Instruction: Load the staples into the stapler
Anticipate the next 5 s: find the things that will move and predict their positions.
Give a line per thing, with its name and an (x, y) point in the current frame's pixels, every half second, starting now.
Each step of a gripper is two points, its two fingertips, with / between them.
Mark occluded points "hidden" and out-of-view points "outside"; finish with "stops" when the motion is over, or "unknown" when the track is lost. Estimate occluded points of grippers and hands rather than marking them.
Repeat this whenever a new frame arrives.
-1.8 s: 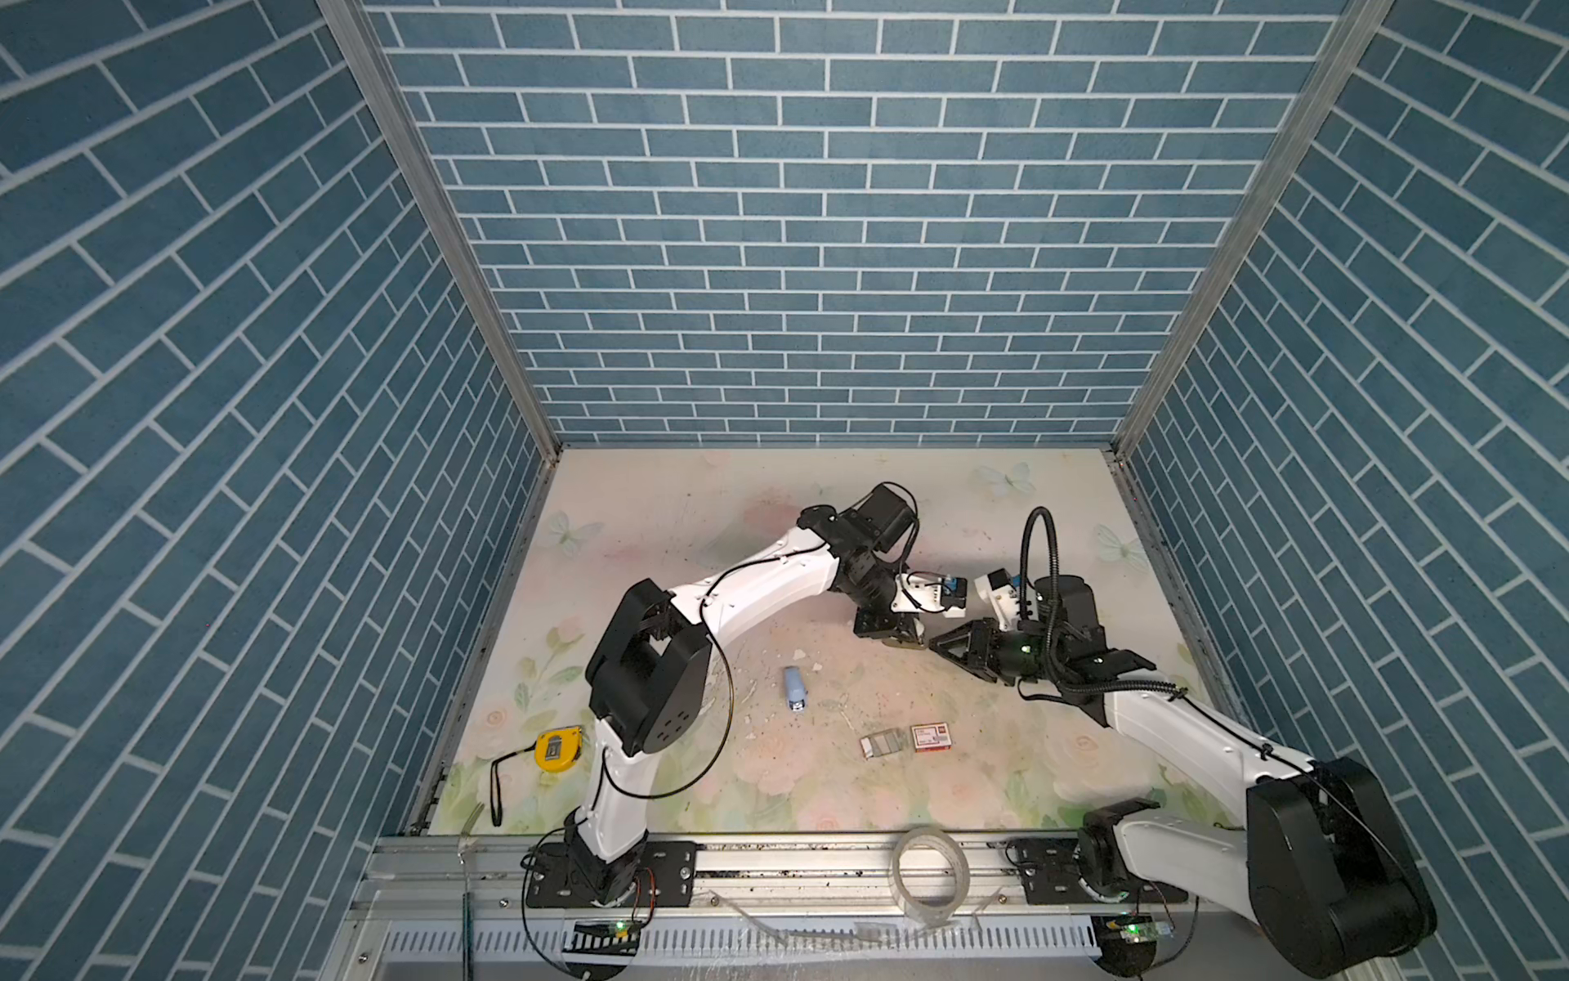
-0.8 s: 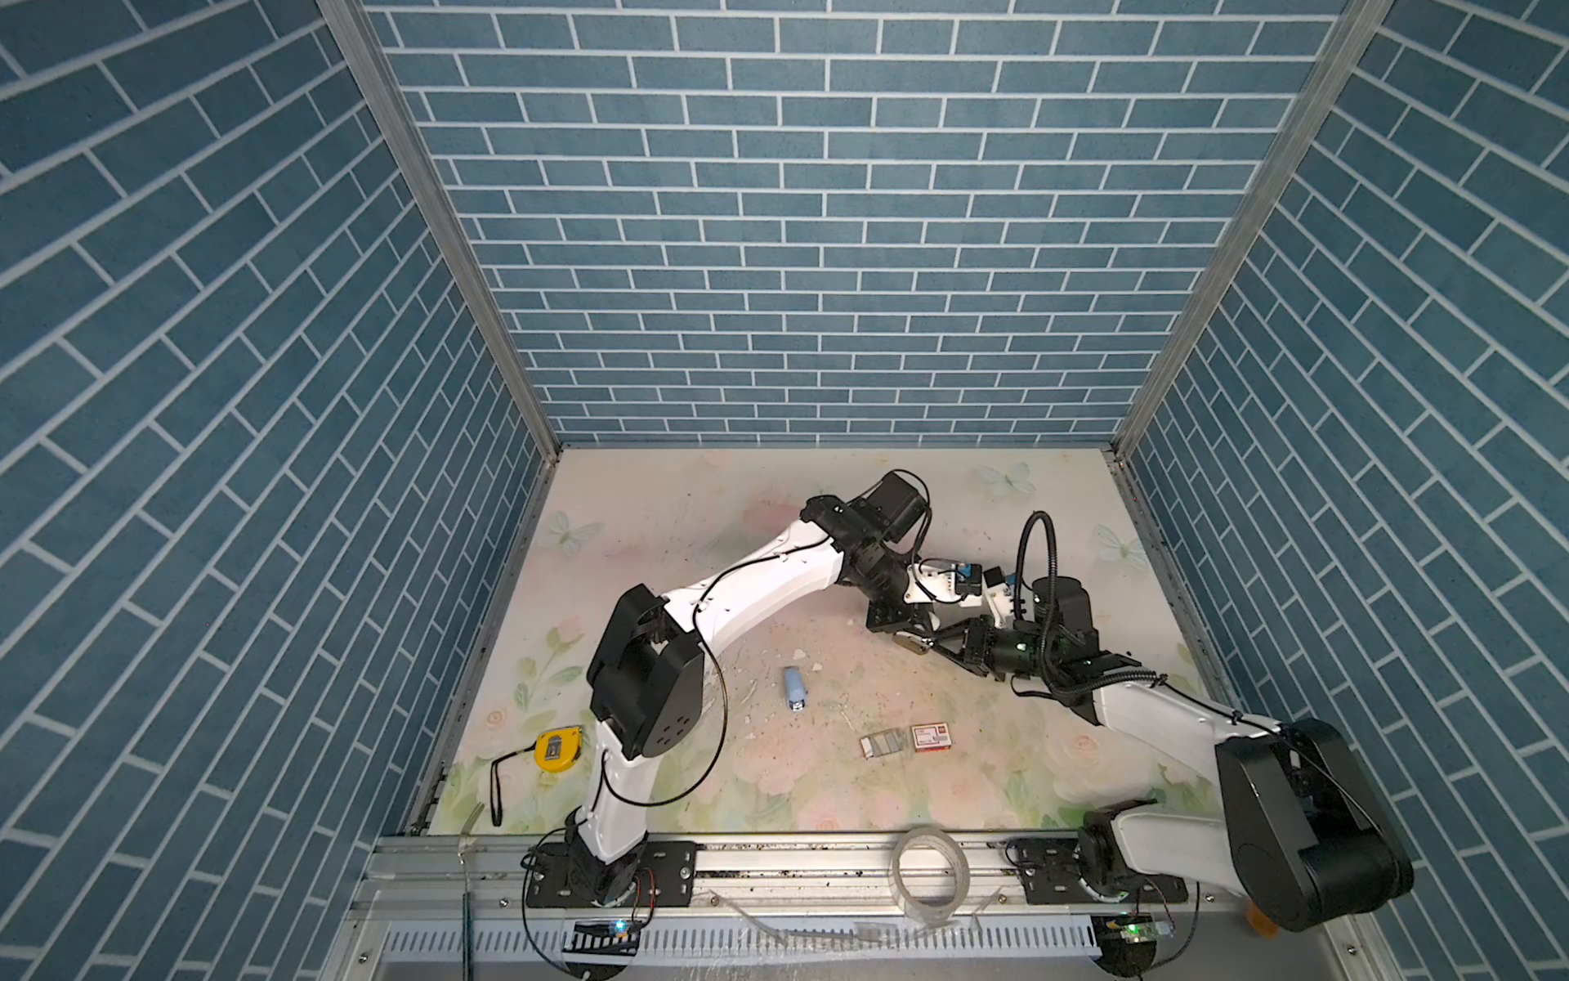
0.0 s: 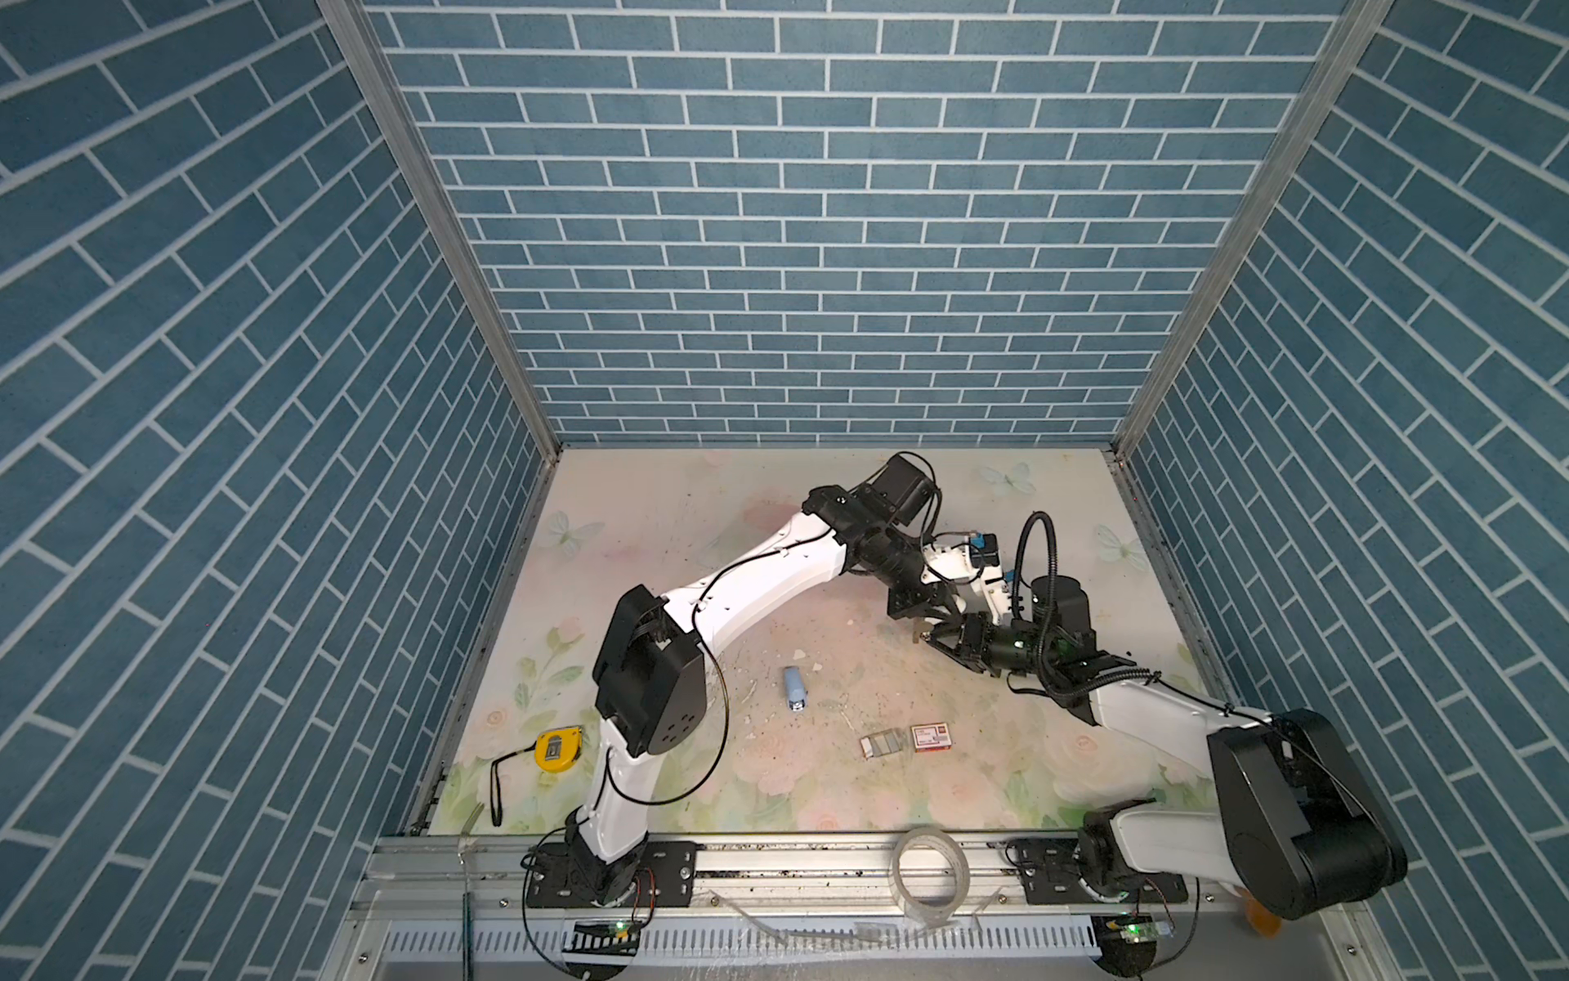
beige stapler: (932, 623) (932, 618) (917, 611) (922, 614) (927, 616) (934, 618) (932, 618) (946, 624) (962, 628) stops
robot's left gripper: (958, 604)/(958, 618) (957, 601)/(958, 614) (936, 592)/(938, 605) (937, 579)/(937, 589) (945, 588)/(945, 596) (953, 586)/(952, 591) (952, 585)/(952, 591) (904, 562)/(913, 588) (810, 561)/(828, 600) (804, 581)/(817, 624) (804, 590)/(815, 633)
robot's right gripper: (920, 634)/(925, 638) (924, 637)/(930, 641) (935, 643)/(944, 650) (935, 634)/(943, 635) (935, 622)/(943, 620) (917, 618)/(923, 616) (915, 615)/(918, 611) (924, 624)/(930, 624) (955, 638)/(968, 639) stops

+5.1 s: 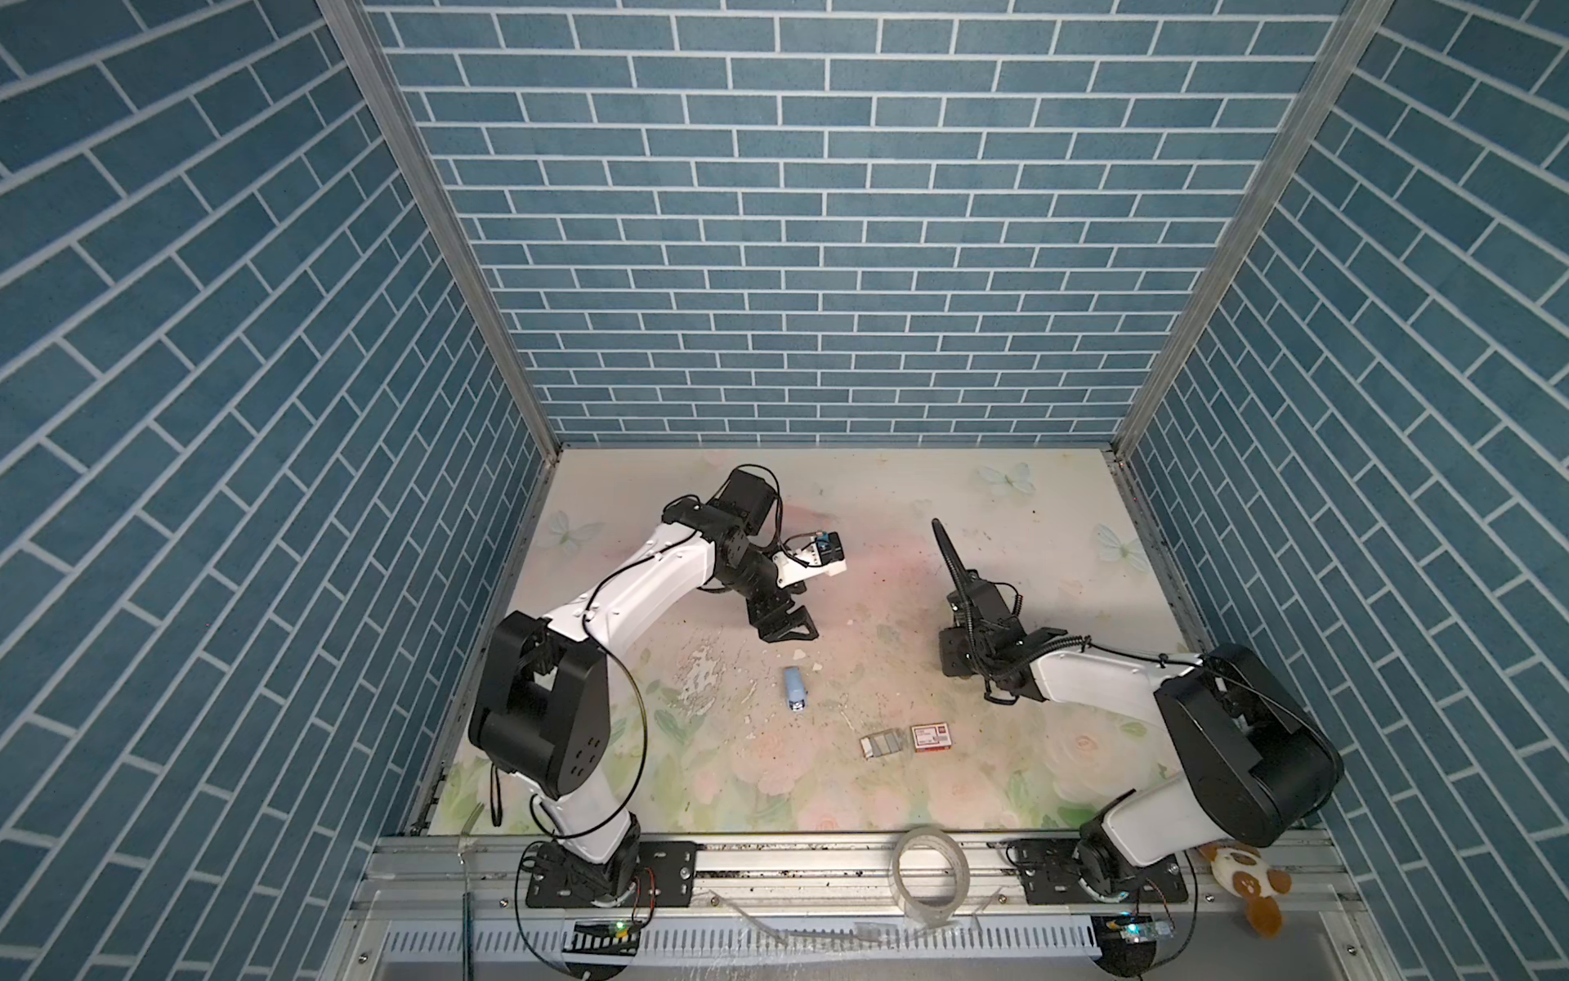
blue stapler: (794, 687) (794, 687) (794, 687) (794, 687) (794, 687) (794, 687) (794, 687) (797, 683) (809, 666) (825, 649) (841, 633)
robot's left gripper: (803, 592)/(814, 636) (804, 594)/(812, 640) (797, 600)/(796, 649) (795, 622)/(782, 670) (813, 660)/(783, 702) (810, 671)/(784, 699) (804, 688)/(786, 706) (802, 687)/(790, 700) (811, 671)/(802, 686) (834, 629)/(830, 646) (846, 625)/(845, 642)
robot's right gripper: (946, 645)/(962, 644) (941, 646)/(967, 643) (941, 647)/(969, 643) (945, 651)/(973, 648) (970, 655)/(997, 657) (982, 669)/(1009, 673) (981, 670)/(1007, 674) (982, 669)/(1008, 673) (972, 666)/(996, 669) (906, 644)/(924, 645) (873, 636)/(887, 636)

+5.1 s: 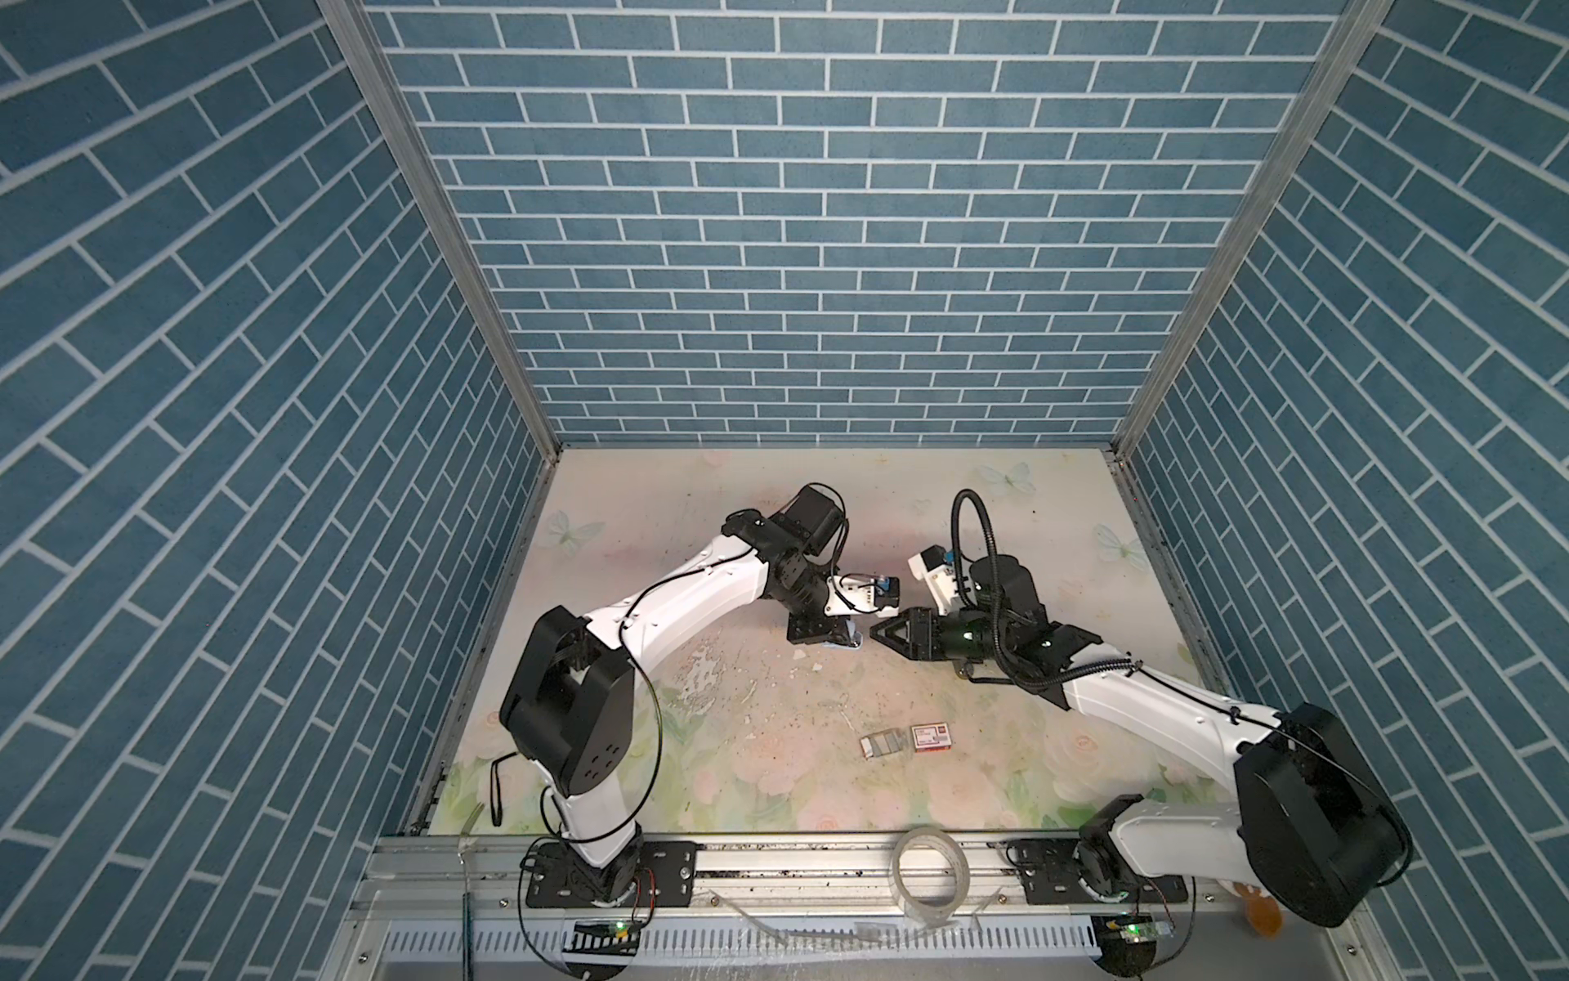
blue stapler: (843, 633) (849, 629) (852, 624) (857, 620) (862, 615) (867, 611) (871, 607) (878, 614) (891, 626) stops
robot's left gripper: (847, 625)/(846, 642) (855, 622)/(854, 639) (860, 613)/(861, 629) (868, 605)/(870, 622) (878, 598)/(880, 614) (885, 590)/(888, 606) (888, 584)/(892, 599) (901, 595)/(902, 609) (914, 601)/(914, 612) stops
robot's right gripper: (871, 632)/(883, 633) (868, 632)/(875, 633) (869, 632)/(874, 632) (868, 632)/(872, 633) (866, 630)/(871, 631) (861, 622)/(866, 623) (878, 627)/(891, 630) (900, 643)/(913, 637) (887, 633)/(899, 626) (881, 626)/(889, 620) (880, 621)/(884, 617)

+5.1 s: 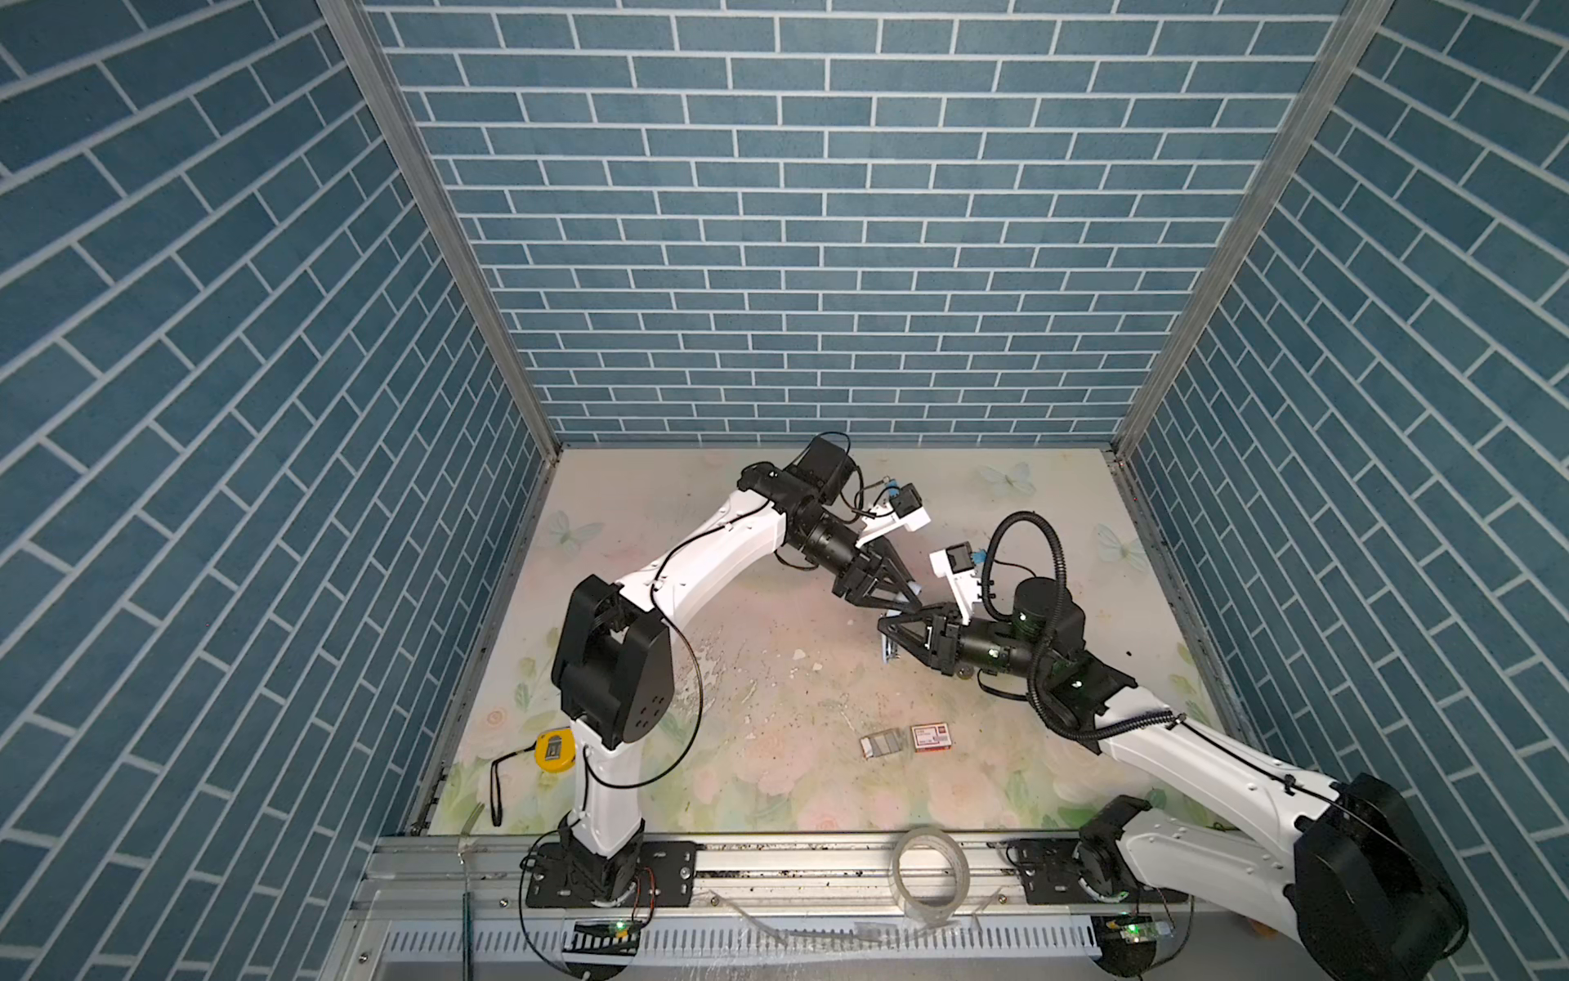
robot's left gripper: (918, 594)/(918, 609) (841, 545)/(860, 573) (755, 512)/(789, 537) (755, 522)/(788, 548) (755, 525)/(788, 551) (755, 533)/(788, 559) (755, 533)/(788, 561) (747, 535)/(782, 566) (761, 556)/(791, 588) stops
robot's right gripper: (881, 621)/(885, 618) (904, 633)/(911, 631) (902, 638)/(913, 638) (894, 652)/(906, 650) (888, 648)/(901, 646) (892, 659)/(907, 656) (886, 659)/(909, 655) (890, 662)/(913, 657) (875, 723)/(887, 718) (877, 736)/(889, 731) (881, 737)/(892, 732)

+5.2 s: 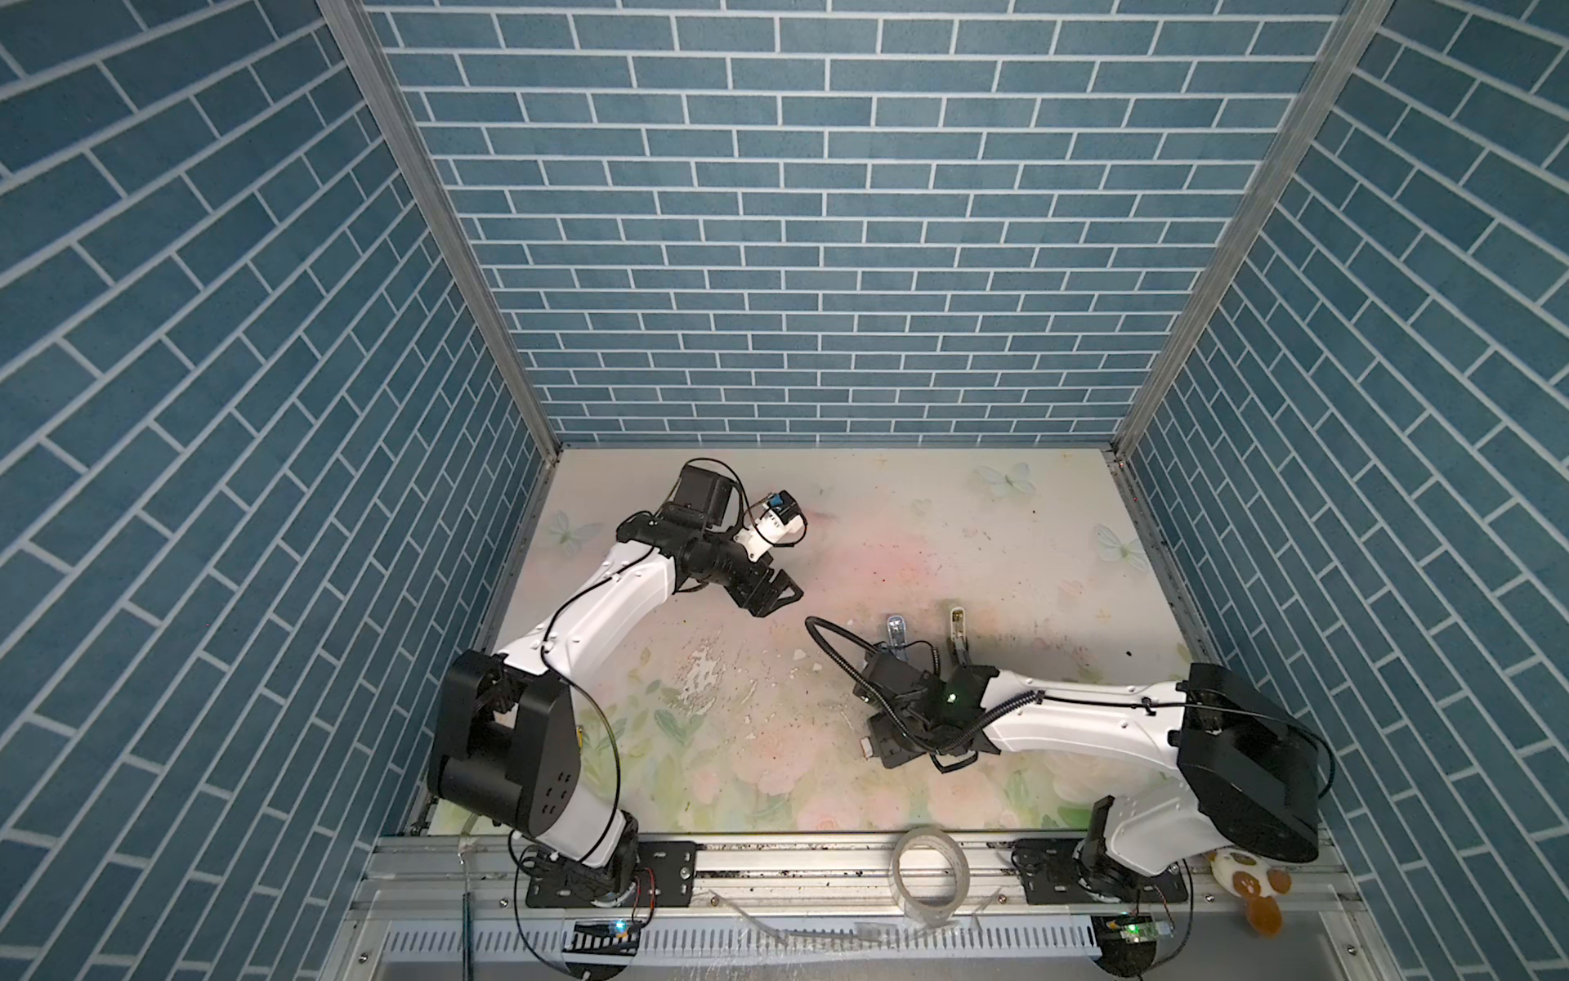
robot's right gripper: (882, 739)/(893, 734) (884, 743)/(896, 737) (885, 743)/(895, 738) (883, 740)/(891, 737) (884, 735)/(890, 732) (881, 723)/(887, 721) (884, 686)/(890, 684) (896, 650)/(902, 649) stops

